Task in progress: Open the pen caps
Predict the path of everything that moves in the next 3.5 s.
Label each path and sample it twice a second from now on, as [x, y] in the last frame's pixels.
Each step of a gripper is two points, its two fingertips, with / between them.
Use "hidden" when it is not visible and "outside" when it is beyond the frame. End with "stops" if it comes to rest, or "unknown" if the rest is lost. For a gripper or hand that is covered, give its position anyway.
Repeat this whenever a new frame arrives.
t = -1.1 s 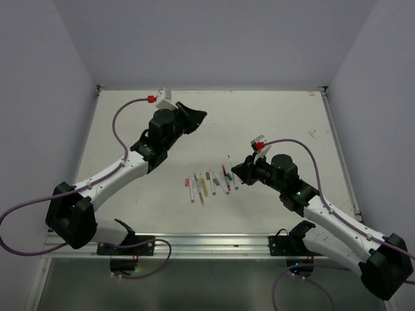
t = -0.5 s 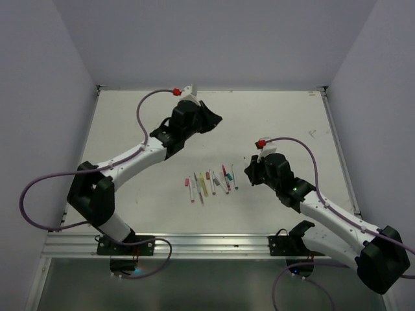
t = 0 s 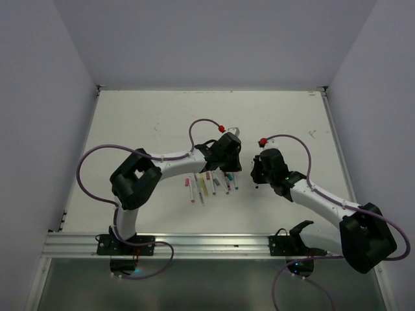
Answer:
white marker with black tip: [254, 174] [250, 174] [247, 174] [243, 173] stops
robot's left gripper: [239, 169]/[241, 169] [240, 171]/[243, 171] [235, 176]/[239, 176] [220, 162]/[227, 161] [176, 156]/[199, 153] [116, 148]/[142, 141] [93, 161]/[118, 152] [93, 166]/[118, 156]
robot's right gripper: [253, 173]/[254, 173] [249, 173]/[250, 173] [245, 173]/[247, 173] [238, 170]/[242, 169] [242, 160]/[260, 159] [288, 139]/[316, 143] [316, 152]/[346, 158] [310, 155]/[340, 160]

